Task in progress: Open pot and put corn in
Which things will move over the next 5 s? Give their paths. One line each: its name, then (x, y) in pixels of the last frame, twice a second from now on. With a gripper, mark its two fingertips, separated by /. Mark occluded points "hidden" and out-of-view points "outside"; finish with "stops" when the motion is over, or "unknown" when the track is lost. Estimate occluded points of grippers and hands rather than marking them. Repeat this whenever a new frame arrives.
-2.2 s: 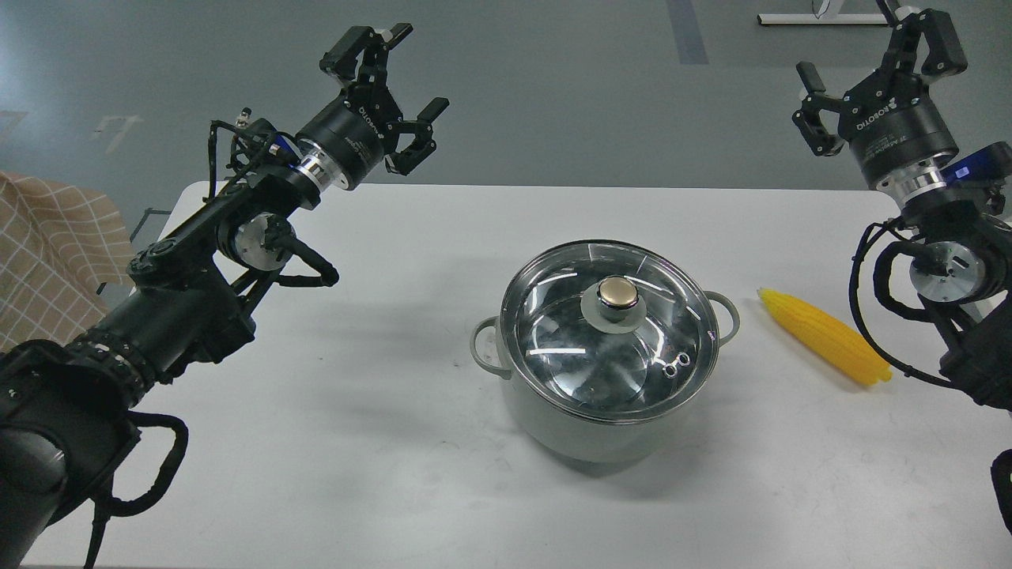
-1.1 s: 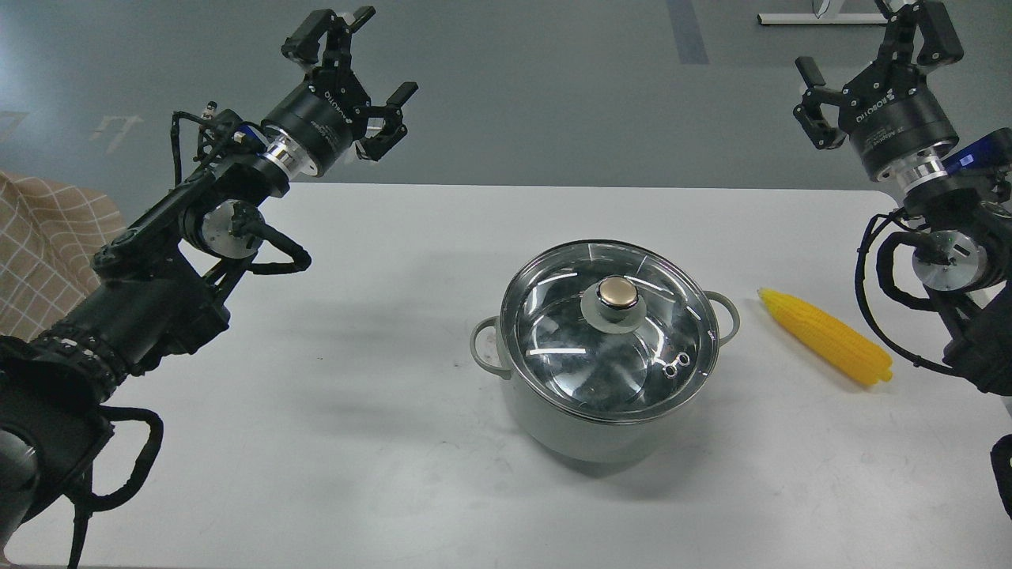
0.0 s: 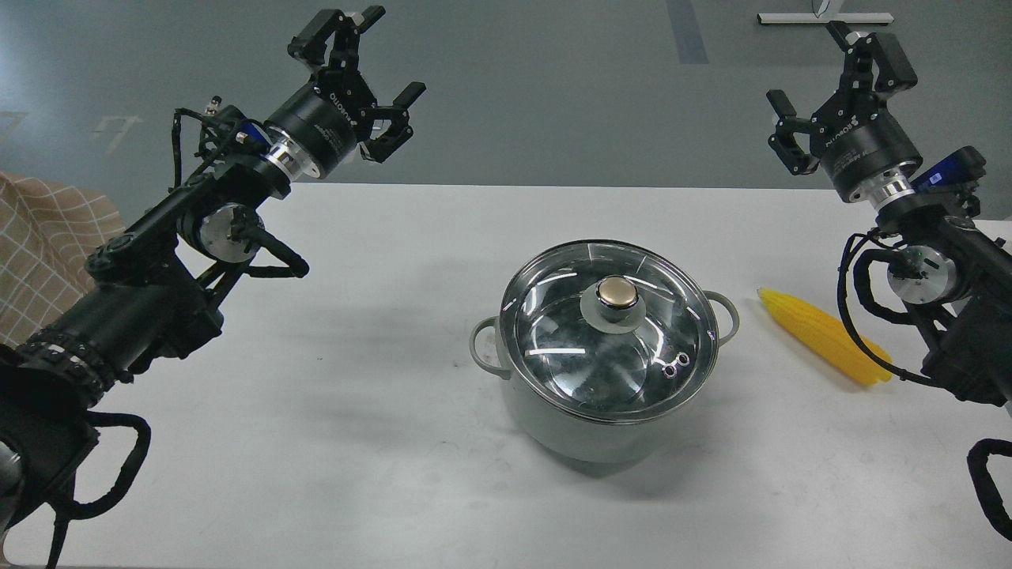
glass pot lid with brass knob: (609, 329) (609, 329) (609, 329) (609, 329) (609, 329) (609, 329) (609, 329) (609, 329) (609, 329) (609, 329) (549, 311)
robot's left gripper: (377, 15)/(418, 85) outside/(450, 24) (522, 36)/(480, 32) (533, 154)/(487, 101) (541, 256)/(506, 192) (615, 304)/(583, 237) (639, 303)/(607, 246) (638, 310)/(605, 257) (636, 318)/(605, 269) (631, 308)/(617, 286) (646, 281)/(642, 274)
robot's right gripper: (826, 31)/(770, 94) (824, 30)/(768, 93) (822, 35)/(766, 99) (821, 40)/(766, 102) (823, 40)/(768, 103) (824, 46)/(769, 108) (823, 47)/(769, 109) (824, 55)/(770, 116) (826, 59)/(773, 120) stops

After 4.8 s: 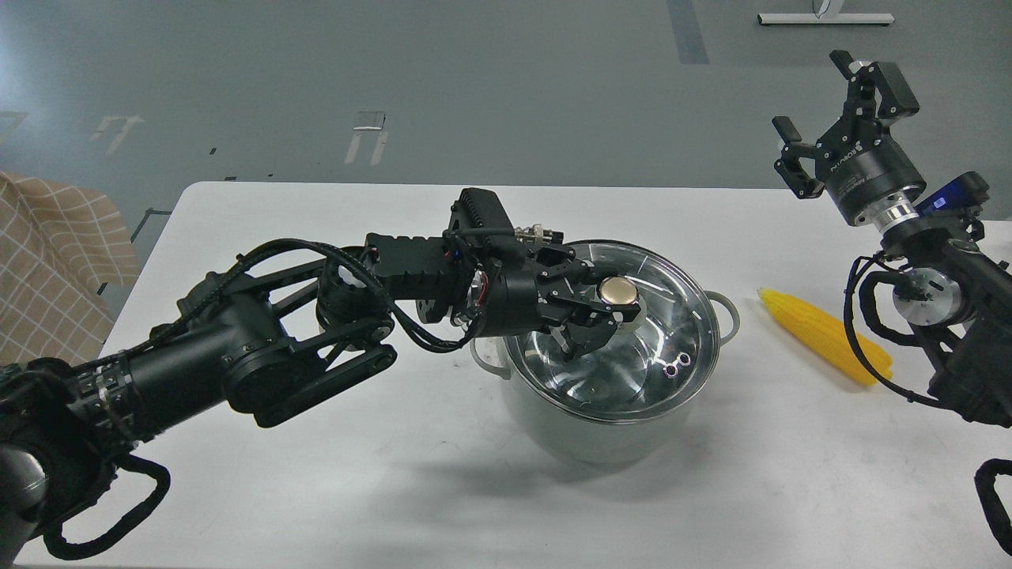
glass pot lid with brass knob: (609, 329) (489, 293) (368, 257) (311, 279) (298, 313) (291, 327) (287, 336) stops
robot's left gripper: (628, 299)/(624, 293) (578, 212)/(574, 205) (356, 198)/(352, 194) (299, 259)/(294, 255) (294, 294)/(289, 291) (287, 305)/(278, 300) (290, 314)/(269, 302) (300, 324)/(254, 298) (278, 150)/(230, 139) outside/(270, 23) outside
robot's right gripper: (830, 59)/(776, 120) (839, 58)/(784, 119) (849, 62)/(794, 123) (846, 70)/(791, 130) (842, 75)/(788, 135) (842, 77)/(789, 137) (844, 78)/(790, 137) (846, 78)/(792, 137) (846, 74)/(792, 133) (906, 16)/(846, 86) (890, 32)/(861, 99)

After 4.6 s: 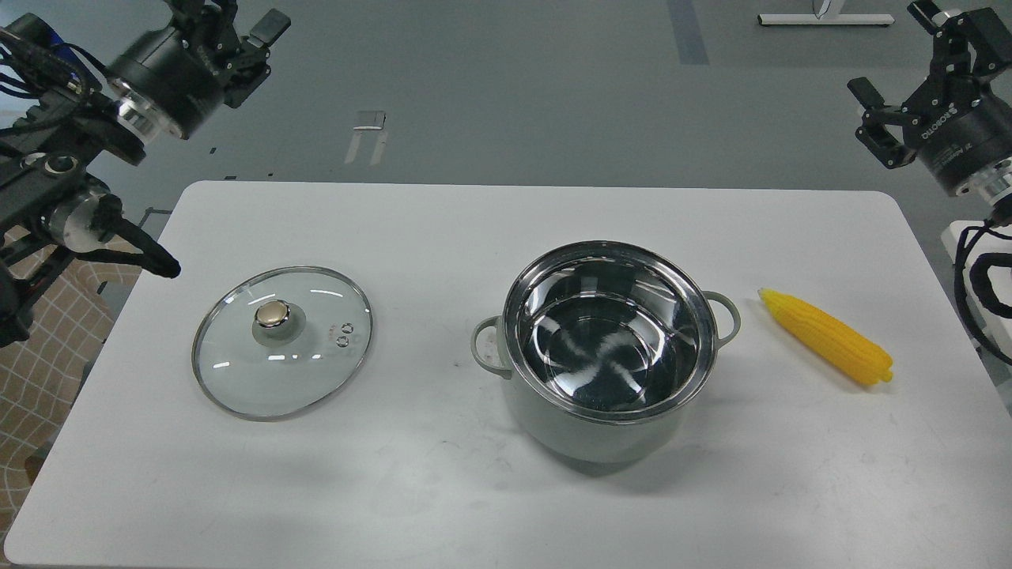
yellow corn cob: (827, 337) (827, 337) (827, 337) (827, 337) (827, 337) (827, 336) (830, 326) (817, 236) (714, 202) (607, 284) (600, 307)
robot's left gripper: outside/(284, 9) outside outside/(337, 13) outside/(352, 18) outside/(377, 28) outside/(377, 34) stops
robot's right gripper: (911, 11)/(855, 83) (873, 48)/(858, 110) (859, 130)/(888, 159) (863, 239)/(917, 235) (875, 332)/(934, 312) (834, 346)/(887, 324) (835, 350)/(839, 348) (831, 269)/(831, 269) (723, 209)/(723, 209) (637, 305)/(638, 303) (623, 333)/(631, 315)

